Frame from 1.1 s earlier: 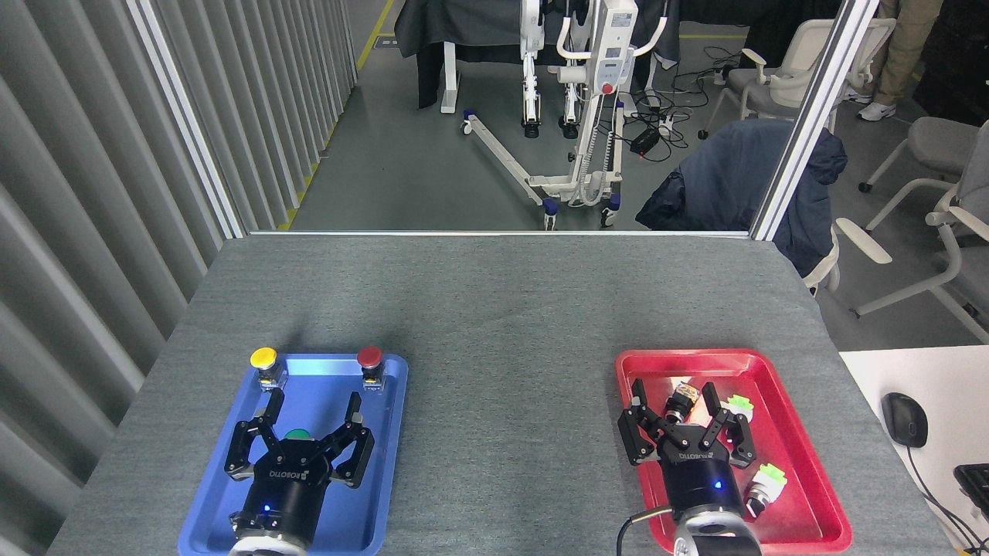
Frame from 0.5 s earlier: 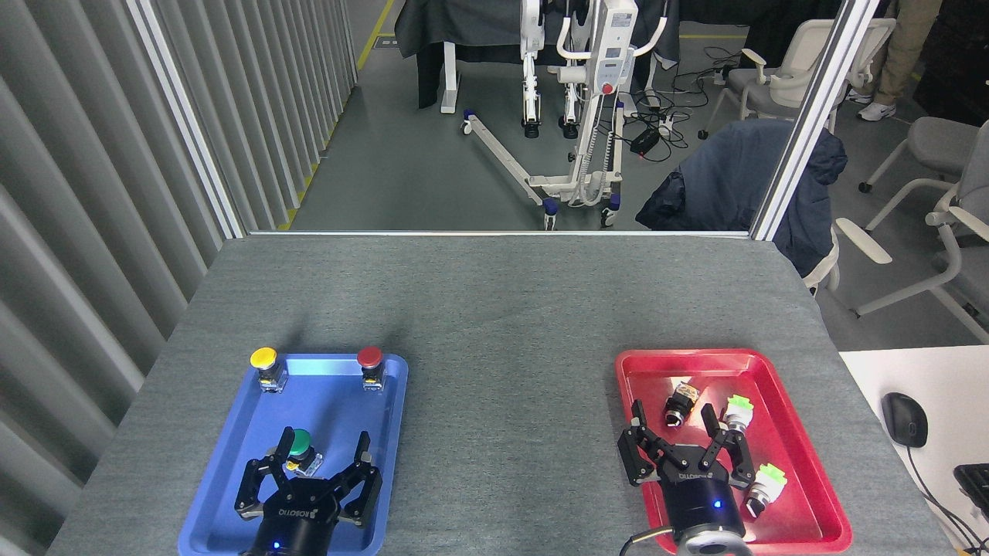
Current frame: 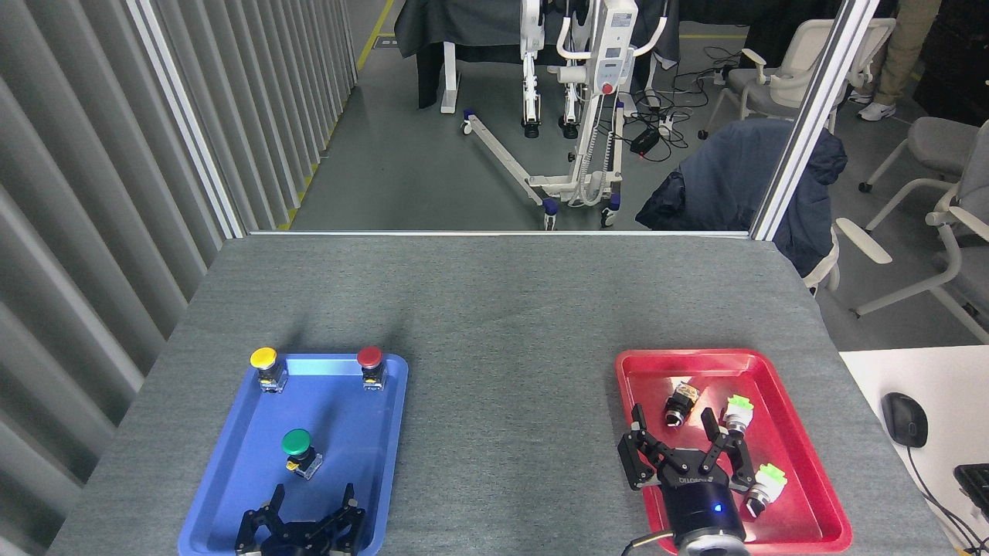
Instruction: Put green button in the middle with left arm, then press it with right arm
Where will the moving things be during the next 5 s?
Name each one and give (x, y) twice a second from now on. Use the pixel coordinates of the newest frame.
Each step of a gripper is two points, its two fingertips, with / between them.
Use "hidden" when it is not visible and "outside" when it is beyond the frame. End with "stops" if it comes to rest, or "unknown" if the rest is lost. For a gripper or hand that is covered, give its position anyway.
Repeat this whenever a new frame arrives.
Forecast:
green push button: (301, 453) (301, 443) (301, 443) (309, 434) (378, 402) (524, 414) (532, 439) stops
robot's left gripper: (281, 482)/(344, 480) (256, 451)/(317, 447) (273, 437)/(322, 434) (299, 422)/(301, 421) (404, 362)/(404, 362) (540, 399)/(544, 402) (518, 407)/(564, 443) (495, 430)/(539, 468) (348, 402)/(404, 429) (263, 387)/(329, 398) (271, 392)/(336, 401)
robot's right gripper: (702, 407)/(638, 405) (703, 405)/(638, 404) (703, 405)/(638, 403) (702, 404)/(638, 403) (701, 399)/(637, 397) (705, 399)/(640, 397) (704, 401)/(639, 400) (703, 401)/(639, 400) (674, 380)/(657, 379) (541, 397)/(541, 397) (520, 414)/(520, 414)

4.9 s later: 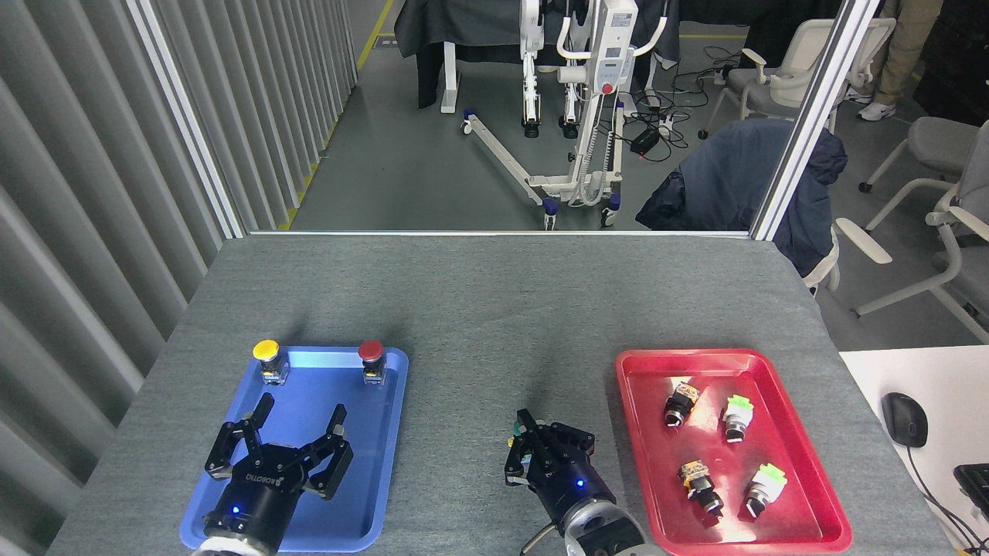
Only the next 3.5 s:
robot's right gripper: (521, 412)/(521, 412) (522, 417)/(522, 417) (524, 426)/(524, 426) (587, 368)/(527, 379) (688, 366)/(624, 358) (751, 417)/(683, 404) (720, 397)/(653, 388) (708, 396)/(642, 389)

